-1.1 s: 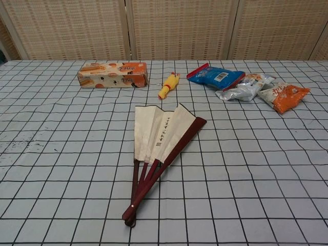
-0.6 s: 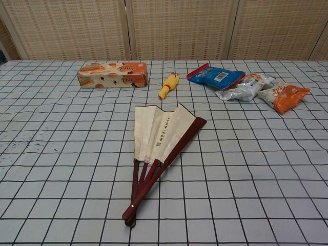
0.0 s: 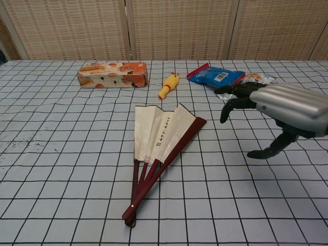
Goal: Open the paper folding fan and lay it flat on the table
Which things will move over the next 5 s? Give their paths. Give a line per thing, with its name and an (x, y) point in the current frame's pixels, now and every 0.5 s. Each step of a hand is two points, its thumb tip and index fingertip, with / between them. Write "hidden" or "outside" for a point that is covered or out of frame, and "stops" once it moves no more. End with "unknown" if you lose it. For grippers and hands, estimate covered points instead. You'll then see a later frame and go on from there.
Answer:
paper folding fan: (159, 151) (159, 151) (159, 151) (150, 145) (129, 120) (105, 98) (90, 72) (85, 73) (100, 82) (109, 79) (104, 69)
right robot hand: (249, 155)/(222, 122) (180, 171)/(164, 145) (172, 164)/(162, 147) (163, 153)/(155, 140) (144, 115)/(144, 107) (125, 77)/(127, 66) (111, 51)/(114, 40) (102, 50)/(105, 39) (102, 52)/(105, 40) (116, 38)/(120, 26) (136, 27)/(140, 14)
left robot hand: outside outside outside outside outside (7, 133)/(20, 87) (42, 140)/(64, 95) (71, 122)/(73, 91) (77, 107)/(72, 95) (44, 98)/(44, 80) (3, 79)/(6, 64)

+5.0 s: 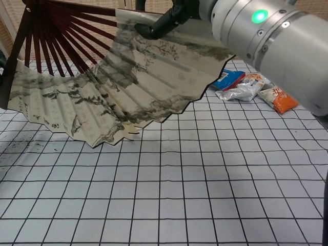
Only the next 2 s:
paper folding fan: (104, 69) (118, 94) (165, 125) (203, 157) (209, 171)
right robot hand: (136, 27)/(140, 14) (165, 49)/(166, 38) (232, 100)/(199, 62) (302, 160)/(242, 106) (326, 164)/(281, 117)

